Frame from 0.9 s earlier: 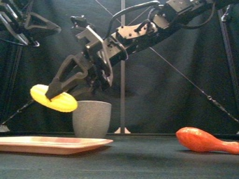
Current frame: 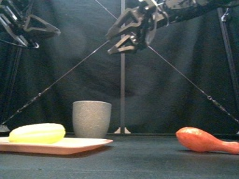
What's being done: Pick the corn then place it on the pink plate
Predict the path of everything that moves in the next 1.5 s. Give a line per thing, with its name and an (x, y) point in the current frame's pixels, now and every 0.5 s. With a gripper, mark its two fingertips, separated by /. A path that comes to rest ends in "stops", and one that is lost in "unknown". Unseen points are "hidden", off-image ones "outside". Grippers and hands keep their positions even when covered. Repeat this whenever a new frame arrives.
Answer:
yellow corn cob: (37, 134) (32, 134) stops
right gripper: (107, 38)/(109, 52) (168, 6)/(162, 23) (184, 5)/(176, 22) (188, 11)/(178, 28)

